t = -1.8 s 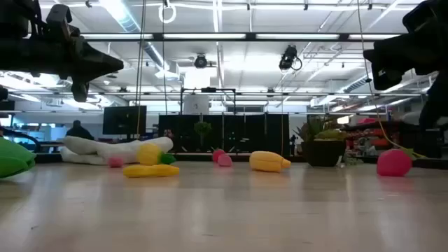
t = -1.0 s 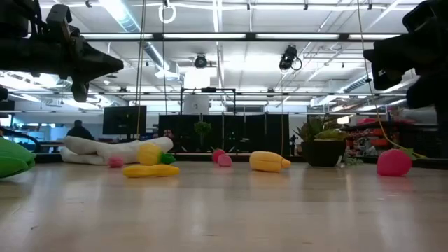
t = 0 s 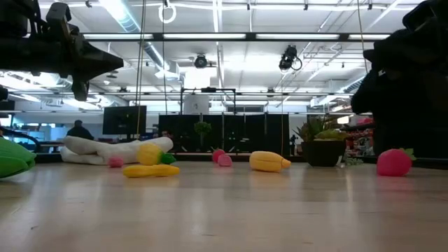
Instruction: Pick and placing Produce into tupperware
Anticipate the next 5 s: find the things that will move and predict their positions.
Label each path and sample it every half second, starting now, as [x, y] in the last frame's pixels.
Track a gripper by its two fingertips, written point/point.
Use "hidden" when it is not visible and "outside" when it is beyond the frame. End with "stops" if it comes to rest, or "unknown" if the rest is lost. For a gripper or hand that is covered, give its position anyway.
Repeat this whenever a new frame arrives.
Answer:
yellow toy pineapple: [154, 155] [154, 155] [154, 155] [154, 155] [154, 155] [154, 155] [154, 155] [154, 155] [154, 155] [156, 155] [169, 145]
robot's left gripper: [124, 67]/[124, 64] [114, 7]/[113, 6] outside outside [137, 63]/[132, 52] [152, 106]/[145, 100] [156, 127]/[150, 122] [152, 146]/[146, 142] [152, 150]/[146, 148] [149, 161]/[143, 159] [152, 161]/[148, 160]
robot's right gripper: [375, 47]/[364, 55] [375, 47]/[364, 55] [373, 43]/[363, 50] outside/[360, 12] outside outside [269, 15]/[277, 29] [267, 19]/[276, 33] stops

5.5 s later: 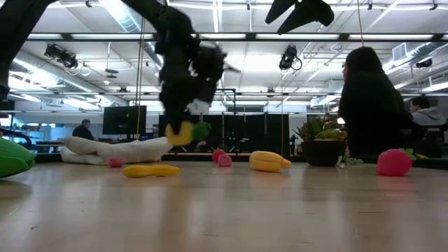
yellow toy pineapple: [186, 133] [277, 26] hidden hidden hidden hidden hidden hidden hidden hidden hidden
robot's left gripper: [179, 139]/[178, 132] [278, 39]/[278, 16] outside outside outside outside outside outside [378, 82]/[398, 57] [378, 99]/[398, 81] [379, 108]/[398, 91]
robot's right gripper: [267, 23]/[278, 34] outside outside outside outside outside outside outside [326, 1]/[333, 8] [333, 5]/[340, 12] [333, 5]/[340, 12]

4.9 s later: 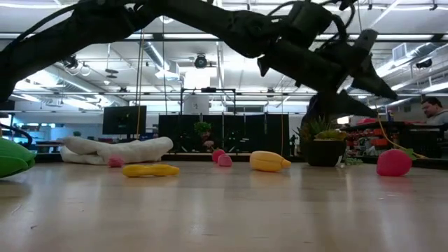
pink toy radish: [395, 162] [395, 162] [395, 162] [395, 162] [395, 162] [395, 162] [395, 162] [392, 162] [385, 162] [363, 132] [337, 87]
robot's left gripper: [380, 112]/[399, 95] [378, 98]/[394, 79] [297, 40]/[304, 24] outside outside stops
robot's right gripper: [333, 5]/[340, 12] [336, 5]/[342, 12] outside/[365, 2] [424, 57]/[403, 67] [439, 126]/[410, 128] [431, 143]/[405, 142] [409, 155]/[391, 151] [408, 158]/[390, 153] [406, 161]/[393, 160] [393, 154]/[393, 154] [369, 11]/[369, 11]

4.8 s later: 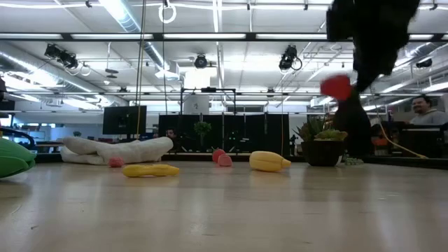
slender yellow toy squash: [151, 170] [151, 170] [151, 170] [151, 170] [151, 170] [151, 170] [151, 170] [151, 170] [151, 170] [168, 146] [209, 86]
robot's left gripper: outside outside outside outside outside outside [172, 54]/[176, 40] [145, 132]/[151, 120] [136, 168]/[137, 163] [139, 177]/[141, 175] [164, 154]/[164, 154]
robot's right gripper: [360, 91]/[360, 91] outside outside outside outside [317, 15]/[325, 25] [306, 27]/[314, 34] [306, 30]/[313, 35] [305, 29]/[313, 35] [304, 28]/[311, 34] [303, 25]/[310, 32]

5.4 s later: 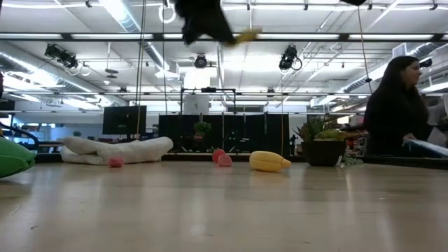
slender yellow toy squash: [242, 38] hidden hidden hidden hidden hidden [254, 2] [307, 12] hidden hidden hidden
robot's left gripper: [235, 41]/[235, 41] outside outside outside outside outside outside outside [238, 4]/outside stops
robot's right gripper: outside outside outside/[258, 7] outside outside outside outside [306, 11]/[306, 11] outside outside outside

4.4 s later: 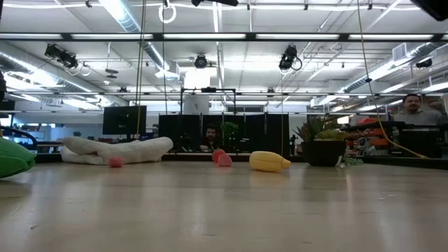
yellow toy banana bunch: [269, 162] [269, 162] [269, 162] [269, 162] [269, 162] [269, 162] [269, 162] [268, 162] [266, 162] [264, 162] [262, 150]
robot's left gripper: [238, 4]/outside [238, 4]/outside [238, 4]/outside outside outside outside stops
robot's right gripper: outside outside outside [342, 6]/[358, 23] [282, 54]/[299, 67] [262, 118]/[283, 126] [255, 143]/[277, 148] [247, 152]/[269, 158] [248, 158]/[269, 163] [246, 161]/[262, 164] [247, 148]/[259, 152]

